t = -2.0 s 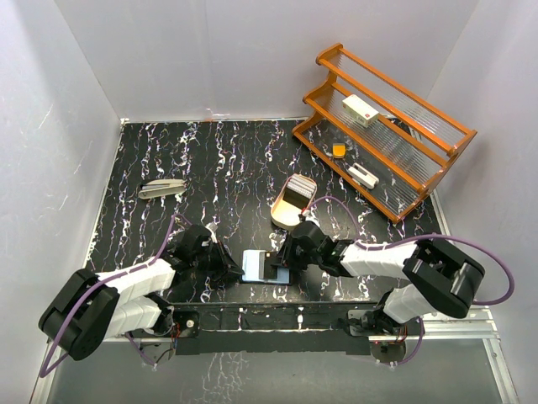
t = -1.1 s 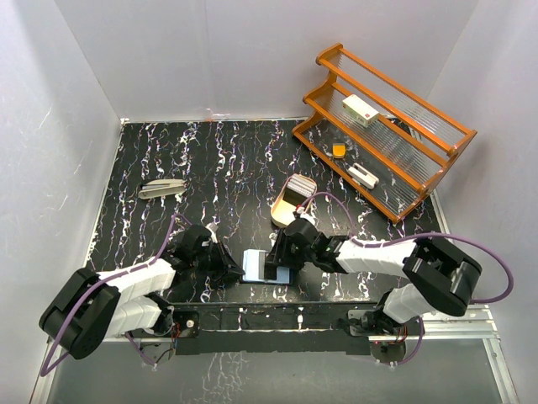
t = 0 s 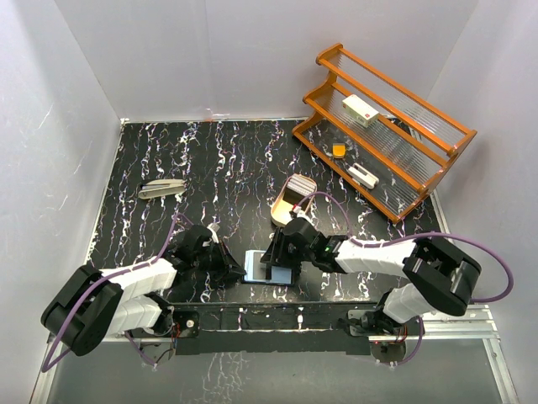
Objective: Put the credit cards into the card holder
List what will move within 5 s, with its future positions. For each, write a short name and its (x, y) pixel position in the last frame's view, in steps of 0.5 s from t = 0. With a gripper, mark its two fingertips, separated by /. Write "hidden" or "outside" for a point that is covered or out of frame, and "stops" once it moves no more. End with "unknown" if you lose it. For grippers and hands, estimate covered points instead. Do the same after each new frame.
beige oval card tray: (293, 201) (293, 201) (293, 201) (293, 201) (293, 202) (293, 202) (294, 202) (297, 198) (300, 197) (301, 195) (302, 193)
robot's right gripper: (262, 259)/(273, 262) (259, 262)/(270, 265) (261, 264)/(267, 265) (263, 251)/(274, 251) (283, 199)/(299, 194) (293, 197)/(311, 185) (296, 193)/(312, 180) (301, 190)/(311, 182) (303, 188)/(309, 184) stops

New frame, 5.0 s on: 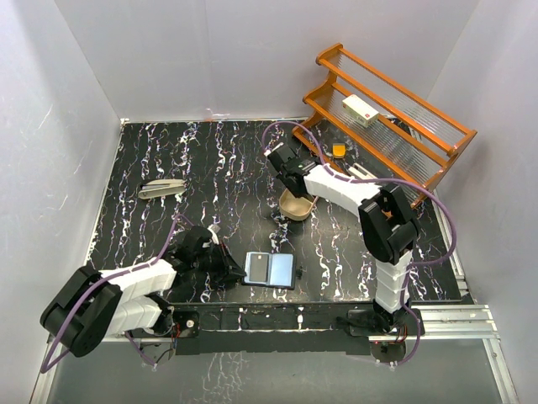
black credit card: hidden hidden (286, 210) (272, 228) (263, 234) (261, 238) (258, 250) (258, 262) (260, 268) (260, 273) (261, 273)
robot's left gripper: (244, 274)/(245, 274) (241, 275)/(242, 274) (234, 273)/(243, 268) (241, 246)/(254, 237) (257, 231)/(259, 229) (255, 231)/(256, 230) (253, 244)/(253, 244) (254, 256)/(255, 255) (256, 262)/(257, 262) stops
robot's right gripper: (306, 189)/(307, 187) (300, 187)/(302, 186) (291, 214)/(292, 213) (275, 225)/(277, 225) (271, 232)/(272, 232) (271, 233)/(275, 234) (285, 248)/(291, 250) (287, 263)/(293, 264) (283, 269)/(287, 269) (287, 270)/(290, 269) (287, 270)/(290, 269)

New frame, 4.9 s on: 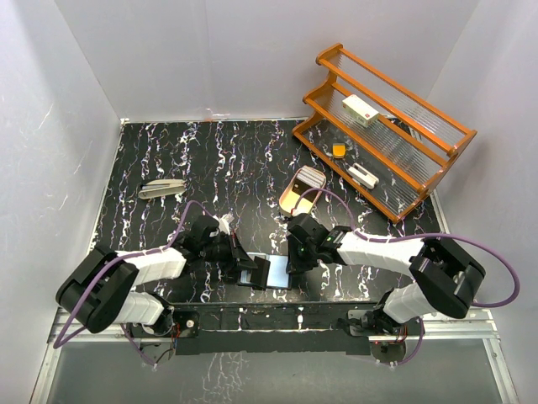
robot's left gripper: (256, 266)/(257, 266) (256, 266)/(257, 265) (256, 266)/(257, 266) (255, 266)/(256, 265) (256, 265)/(257, 264) (258, 263)/(259, 263) (259, 264)/(261, 263) (250, 262)/(259, 258) (251, 262)/(258, 259) (257, 263)/(262, 259) (249, 259)/(260, 255)
robot's right gripper: (287, 270)/(290, 269) (287, 270)/(290, 269) (287, 270)/(290, 269) (288, 270)/(290, 269) (287, 270)/(290, 269) (288, 269)/(291, 269) (289, 268)/(292, 268) (286, 263)/(290, 263) (280, 266)/(285, 267) stops

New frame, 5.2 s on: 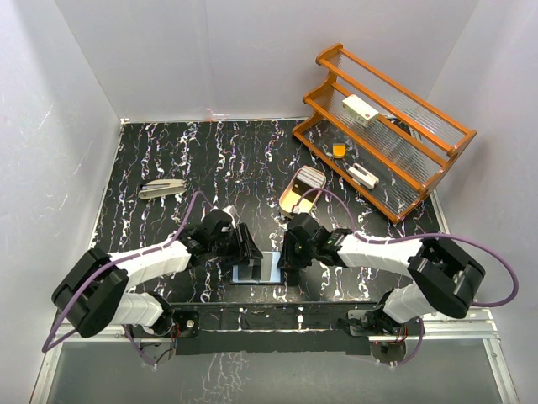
robot's left gripper: (249, 261)/(261, 256) (258, 265)/(270, 259) (257, 266)/(270, 260) (245, 258)/(259, 252) (227, 256)/(239, 248) (230, 262)/(242, 254) (230, 262)/(242, 254) (233, 262)/(244, 254) (238, 261)/(246, 255) (242, 260)/(248, 254) (243, 258)/(250, 251)
robot's right gripper: (278, 265)/(282, 265) (277, 267)/(281, 267) (279, 267)/(284, 267) (271, 258)/(276, 259) (259, 260)/(264, 260) (253, 264)/(258, 264) stops

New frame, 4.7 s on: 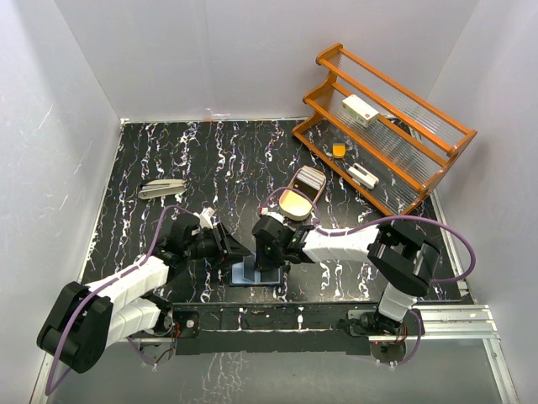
black credit card: (250, 267) (249, 268) (250, 268) (263, 268) (268, 268) stops
robot's left gripper: (243, 258)/(249, 252) (243, 258)/(250, 251) (244, 259)/(252, 252) (250, 266)/(258, 259) (256, 270)/(266, 264) (253, 262)/(264, 257) (230, 263)/(244, 258) (227, 271)/(241, 265) stops
robot's right gripper: (255, 267)/(258, 267) (253, 265)/(258, 265) (258, 262)/(263, 261) (270, 253)/(275, 252) (295, 228)/(302, 228) (295, 203)/(310, 201) (293, 191)/(315, 183) (302, 184)/(320, 173) (306, 184)/(319, 175) (312, 181)/(318, 177) (315, 179)/(317, 178)

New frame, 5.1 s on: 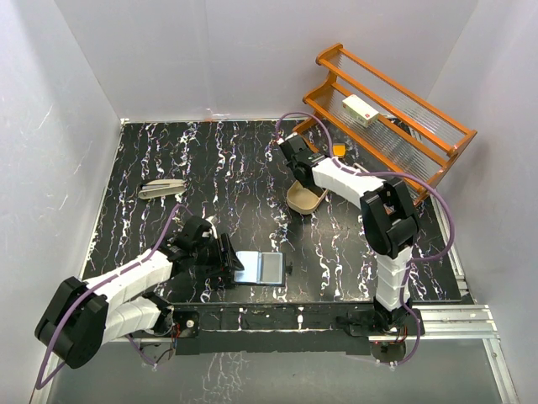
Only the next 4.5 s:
black credit card: (314, 186) (311, 184) (301, 189) (287, 229) (277, 249) (275, 259) (274, 265) (273, 265) (272, 264) (265, 266)
robot's left gripper: (229, 273)/(242, 268) (233, 272)/(246, 266) (238, 270)/(249, 264) (236, 271)/(246, 266) (235, 272)/(243, 268) (238, 272)/(244, 268) stops
robot's right gripper: (315, 179)/(317, 178) (311, 182)/(313, 181) (300, 183)/(302, 183) (292, 229)/(293, 229) (279, 245)/(281, 246) (281, 256)/(282, 256) (281, 259)/(282, 260) (281, 261)/(282, 262) (279, 259)/(280, 260) (272, 261)/(273, 261)

